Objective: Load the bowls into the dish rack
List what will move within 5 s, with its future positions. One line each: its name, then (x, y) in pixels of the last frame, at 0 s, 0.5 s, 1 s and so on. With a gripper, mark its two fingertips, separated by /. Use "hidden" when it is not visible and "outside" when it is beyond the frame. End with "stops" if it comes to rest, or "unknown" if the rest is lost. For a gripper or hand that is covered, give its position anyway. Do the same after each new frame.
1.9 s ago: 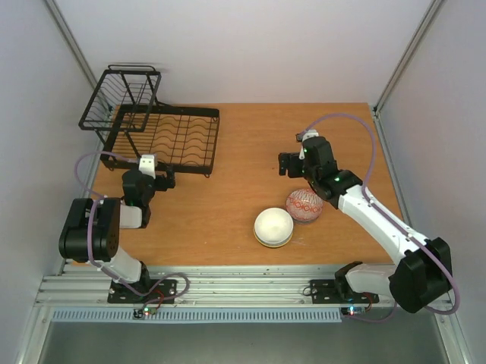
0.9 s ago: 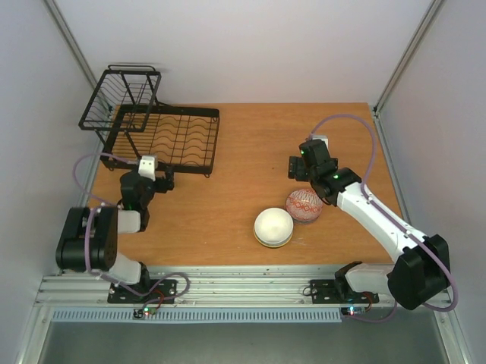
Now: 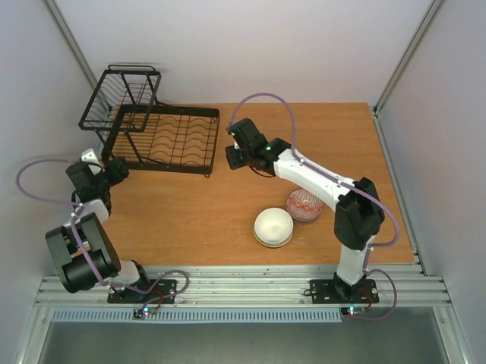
black wire dish rack: (150, 126) (150, 126) (150, 126) (150, 126) (151, 127) (170, 136) (194, 148) (202, 154) stops
robot's left gripper: (104, 165)/(123, 157) (118, 163)/(134, 157) (119, 161)/(135, 157) (119, 161)/(135, 157) (120, 160)/(136, 157) (110, 163)/(130, 159) (109, 162)/(128, 158) (110, 162)/(129, 158) (115, 162)/(134, 159) (131, 161)/(149, 162) (133, 162)/(152, 164)
robot's right gripper: (223, 157)/(230, 150) (198, 163)/(201, 158) (183, 159)/(186, 155) (187, 164)/(189, 159) (196, 165)/(198, 159) (215, 177)/(218, 171) (241, 193)/(245, 187) (246, 200)/(251, 193) (241, 190)/(252, 175) (286, 218)/(298, 209) (282, 228)/(292, 221)

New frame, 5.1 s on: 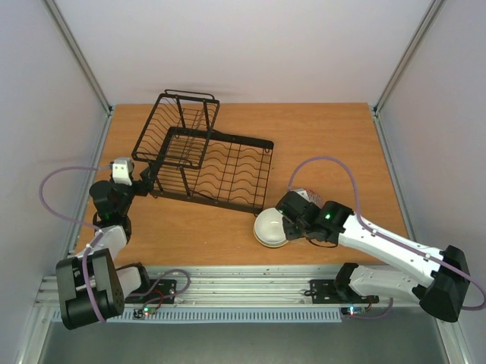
red and blue patterned bowl: (305, 206) (305, 206) (305, 206) (303, 206) (304, 200) (303, 161) (257, 145) (258, 128) (260, 135) (258, 142) (255, 145)
robot's right gripper: (281, 229)/(290, 223) (288, 222)/(298, 216) (309, 206)/(320, 204) (308, 201)/(315, 200) (315, 198)/(315, 198) (314, 157)/(315, 157) (264, 130)/(264, 130) (255, 116)/(255, 115) (255, 128)/(255, 128) (251, 136)/(251, 136) (246, 141)/(246, 140)

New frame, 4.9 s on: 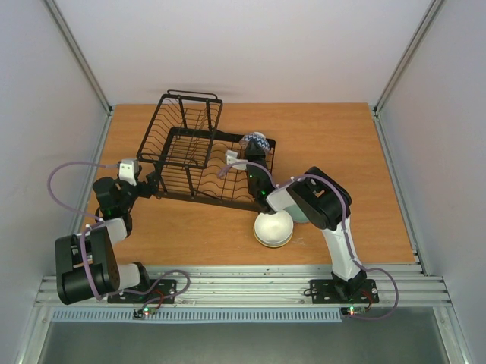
green bowl: (301, 206) (301, 206) (301, 206) (301, 206) (301, 206) (301, 206) (301, 206) (301, 206) (301, 206) (306, 207) (301, 190)
robot's right gripper: (247, 139)/(247, 139) (249, 149)/(243, 139) (249, 137)/(247, 122) (286, 141)/(299, 131) (307, 195)/(315, 191) (304, 202)/(312, 199) (305, 204)/(314, 202) (306, 207)/(315, 205) (309, 208)/(311, 208) (314, 207)/(315, 207) (322, 191)/(324, 191)

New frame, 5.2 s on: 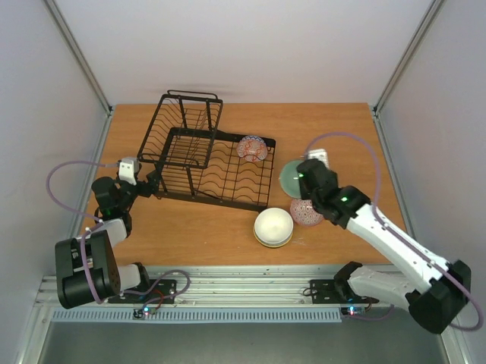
green bowl: (297, 179) (270, 160) (245, 142) (250, 151) (251, 157) (250, 161) stops
robot's right gripper: (306, 174)/(307, 173) (250, 149)/(250, 148) (237, 141)/(237, 140) (244, 150)/(244, 149) (245, 155)/(245, 155) (245, 157)/(245, 156) (246, 160)/(243, 150) (250, 155)/(255, 142) (306, 182)/(320, 178) (316, 217)/(328, 218) (315, 224)/(326, 225)

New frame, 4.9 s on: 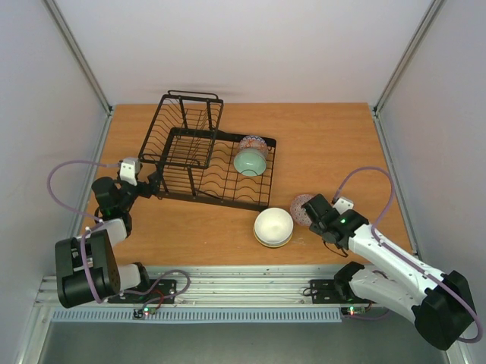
pink and white speckled bowl: (307, 210) (307, 210) (307, 210) (307, 208) (311, 196) (290, 176) (253, 161) (249, 162) (247, 171) stops
robot's right gripper: (315, 224)/(326, 225) (315, 222)/(326, 223) (314, 219)/(323, 220) (314, 218)/(317, 219) (321, 206)/(322, 206) (301, 161)/(301, 161) (248, 157)/(248, 157) (241, 159)/(240, 159) (237, 168)/(236, 168) stops

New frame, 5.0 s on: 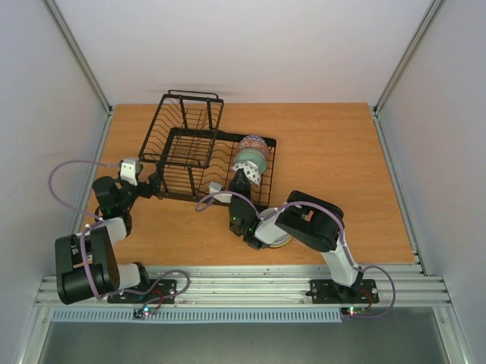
pink and white speckled bowl: (246, 174) (248, 177) (248, 180) hidden (248, 180) (248, 180) (248, 180) (248, 180) (248, 180) (249, 180) (256, 180)
plain white bowl: (273, 226) (273, 226) (273, 226) (273, 226) (273, 226) (273, 226) (273, 226) (273, 226) (274, 225) (274, 218) (254, 197)
robot's left gripper: (143, 163)/(163, 169) (143, 163)/(163, 169) (143, 163)/(163, 169) (143, 163)/(163, 169) (142, 163)/(163, 169) (142, 163)/(163, 169) (142, 163)/(163, 169) (142, 163)/(163, 169) (142, 163)/(163, 169) (144, 163)/(162, 169) (155, 162)/(167, 171)
robot's right gripper: (234, 170)/(234, 170) (234, 173)/(232, 172) (235, 181)/(233, 174) (236, 176)/(240, 165) (275, 196)/(284, 188) (287, 215)/(296, 210) (279, 218)/(285, 215) (281, 223)/(286, 220) (284, 223)/(285, 222) (286, 216)/(287, 216) (263, 191)/(264, 191)

